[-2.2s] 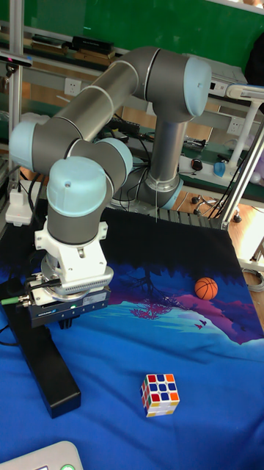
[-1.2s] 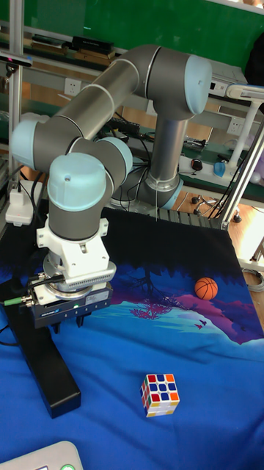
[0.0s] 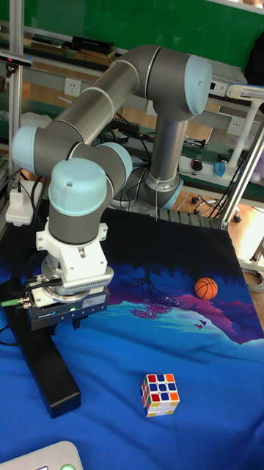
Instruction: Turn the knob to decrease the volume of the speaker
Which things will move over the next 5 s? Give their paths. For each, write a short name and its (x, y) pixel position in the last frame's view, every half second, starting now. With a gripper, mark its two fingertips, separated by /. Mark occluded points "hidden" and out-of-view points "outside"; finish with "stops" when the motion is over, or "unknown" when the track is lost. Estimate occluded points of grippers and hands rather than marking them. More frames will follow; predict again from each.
robot gripper: (53, 335)/(75, 330) (53, 337)/(75, 331) (53, 338)/(75, 333) (54, 341)/(76, 336) (55, 345)/(77, 339) (59, 338)/(81, 332) (55, 330)/(78, 325) (52, 323)/(74, 319) (50, 325)/(73, 322) (48, 328)/(71, 325) (49, 329)/(71, 326)

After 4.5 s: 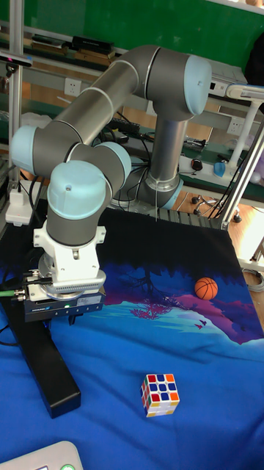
robot gripper: (48, 328)/(71, 325) (49, 329)/(71, 326) (50, 331)/(72, 327) (50, 333)/(73, 329) (51, 336)/(74, 332) (53, 337)/(75, 332) (55, 335)/(77, 330) (57, 333)/(79, 328) (56, 330)/(78, 325) (53, 328)/(76, 323) (50, 325)/(73, 321)

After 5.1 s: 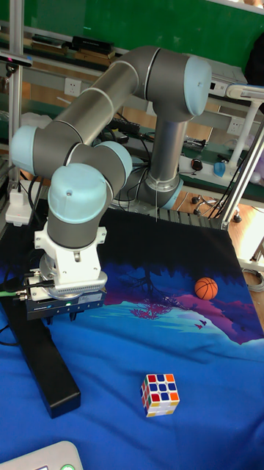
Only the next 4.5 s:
robot gripper: (49, 324)/(72, 320) (50, 328)/(73, 324) (51, 332)/(73, 327) (51, 335)/(73, 330) (50, 338)/(73, 334) (49, 342)/(72, 337) (56, 336)/(79, 331) (63, 330)/(87, 324) (70, 319)/(89, 314) (76, 302)/(85, 301)

